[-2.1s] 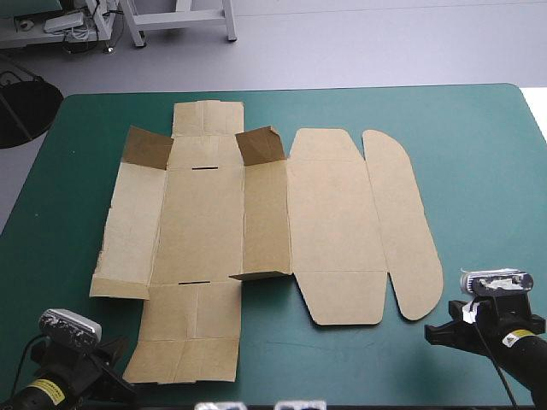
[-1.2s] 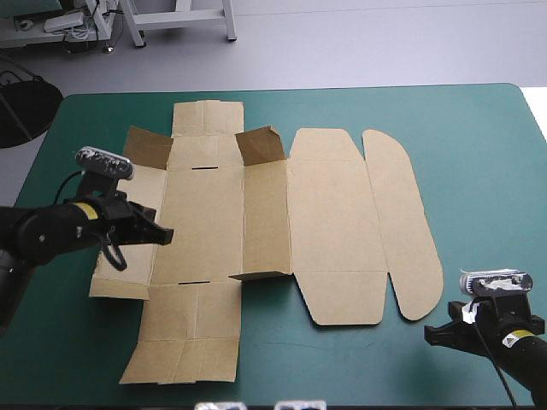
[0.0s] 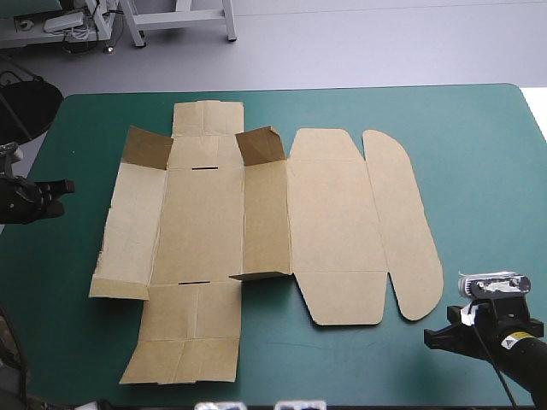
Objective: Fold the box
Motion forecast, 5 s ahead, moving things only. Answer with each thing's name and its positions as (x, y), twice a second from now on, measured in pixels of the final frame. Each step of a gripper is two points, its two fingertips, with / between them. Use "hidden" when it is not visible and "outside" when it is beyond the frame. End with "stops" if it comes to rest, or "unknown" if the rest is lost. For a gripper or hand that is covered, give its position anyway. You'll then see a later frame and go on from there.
brown cardboard box: (259, 233) (259, 233) (259, 233) (259, 233) (260, 233) (262, 230) (263, 224) (273, 220) (291, 235) (304, 260) (308, 276)
left gripper: (62, 208)/(62, 212) (76, 221)/(75, 226) (93, 220)/(80, 231) (112, 230)/(94, 244) (139, 236)/(125, 245) (151, 228)/(140, 233) (151, 215)/(144, 219) (164, 184)/(159, 185) (206, 159)/(203, 157) (250, 159)/(249, 155) (273, 174)/(273, 169)

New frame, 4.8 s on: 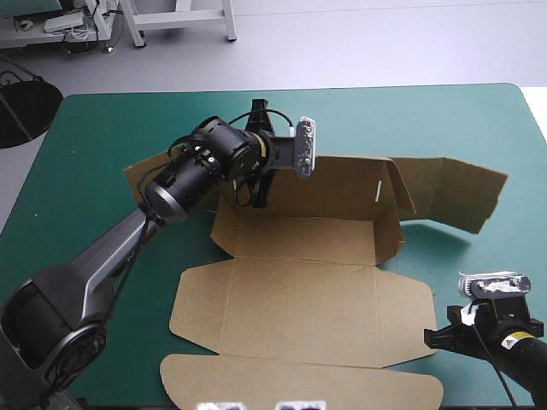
brown cardboard box: (308, 275) (309, 278) (308, 276) (307, 275) (305, 273) (305, 273) (305, 273) (305, 273) (302, 274) (299, 275) (295, 275)
left gripper: (269, 170)/(269, 165) (277, 178)/(277, 173) (276, 182)/(276, 177) (276, 186)/(276, 180) (275, 190)/(275, 184) (275, 190)/(275, 184) (275, 189)/(275, 183) stops
right gripper: (457, 324)/(462, 321) (457, 324)/(462, 321) (459, 299)/(464, 296) (461, 273)/(466, 271) (463, 248)/(468, 245) (461, 165)/(466, 162) (436, 155)/(440, 154) (419, 172)/(423, 171) (418, 183)/(422, 182) (416, 192)/(420, 191) (407, 209)/(411, 208)

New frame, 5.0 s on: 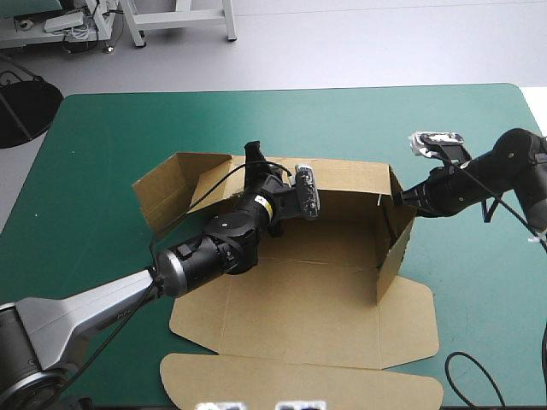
right gripper: (407, 209)/(410, 208) (394, 226)/(397, 224) (390, 237)/(394, 234) (399, 247)/(403, 241) (403, 258)/(409, 246) (407, 249)/(416, 238) (414, 241)/(419, 231) (387, 234)/(401, 225) (375, 210)/(391, 207) (373, 197)/(384, 197) (373, 194)/(382, 194)

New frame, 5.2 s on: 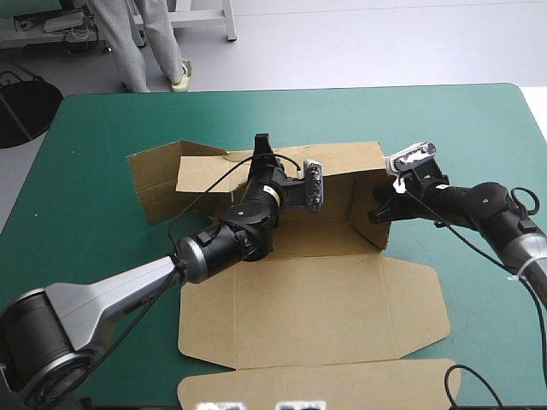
brown cardboard box: (297, 271) (293, 271) (291, 271) (294, 274) (294, 274) (296, 275) (304, 277) (302, 277) stops
left gripper: (279, 179)/(279, 169) (278, 187)/(275, 163) (280, 196)/(274, 155) (294, 212)/(287, 150) (302, 219)/(296, 153) (266, 178)/(250, 121) (167, 128)/(130, 102) (108, 135)/(98, 118) (104, 146)/(97, 134) stops
right gripper: (373, 194)/(382, 194) (370, 194)/(380, 194) (368, 195)/(378, 195) (368, 196)/(377, 196) (368, 196)/(377, 196) (368, 196)/(378, 196) (373, 194)/(382, 194) (376, 190)/(385, 191) (369, 190)/(381, 190) (374, 158)/(394, 159) (384, 182)/(399, 182)

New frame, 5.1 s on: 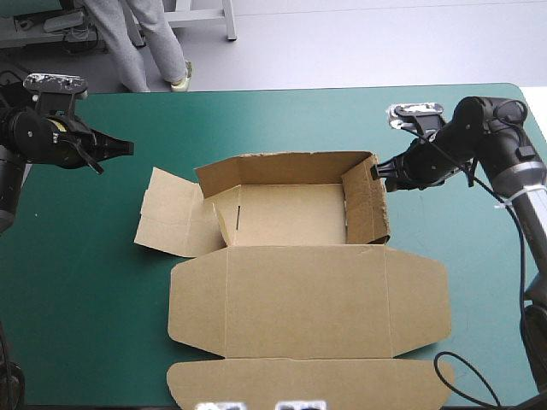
brown cardboard box: (299, 279) (301, 281) (302, 283) (304, 270) (299, 244) (274, 208) (262, 179) (272, 185) (281, 194) (283, 193) (271, 206)
left gripper: (103, 147)/(97, 136) (105, 147)/(99, 135) (106, 146)/(100, 135) (93, 144)/(89, 138) (73, 141)/(71, 145) (66, 128)/(64, 133) (93, 112)/(91, 117) (143, 99)/(142, 105) (176, 98)/(175, 105) (199, 102)/(199, 110) (196, 119)/(188, 127)
right gripper: (385, 188)/(399, 187) (371, 196)/(383, 196) (357, 205)/(367, 205) (366, 188)/(375, 189) (380, 160)/(388, 162) (383, 126)/(391, 129) (387, 104)/(395, 107) (372, 103)/(380, 106) (359, 103)/(367, 107) (357, 100)/(365, 103) (342, 111)/(350, 114)

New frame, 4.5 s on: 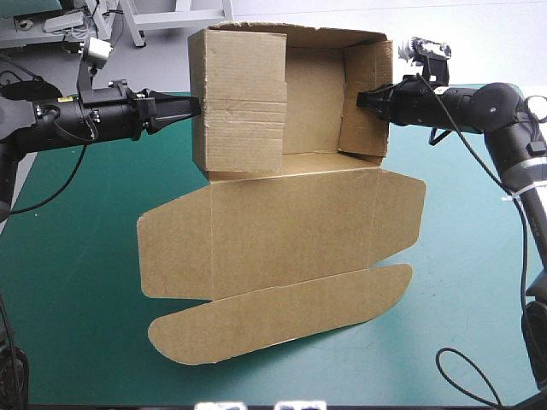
brown cardboard box: (283, 193) (271, 206) (259, 219) (256, 226) (256, 232) (276, 263) (289, 278) (291, 280) (292, 279) (295, 263) (297, 243)
left gripper: (199, 102)/(199, 110) (196, 119)/(187, 127) (192, 136)/(176, 144) (184, 152)/(170, 157) (175, 158)/(166, 160) (206, 180)/(198, 181) (226, 199)/(218, 199) (232, 203)/(224, 203) (248, 212)/(221, 208) (251, 194)/(221, 189) (250, 167)/(221, 163)
right gripper: (357, 100)/(365, 103) (342, 111)/(349, 114) (326, 122)/(334, 124) (322, 133)/(329, 136) (325, 144)/(333, 145) (351, 182)/(359, 183) (359, 202)/(367, 202) (358, 206)/(366, 206) (353, 216)/(376, 211) (351, 198)/(377, 193) (350, 172)/(375, 169)

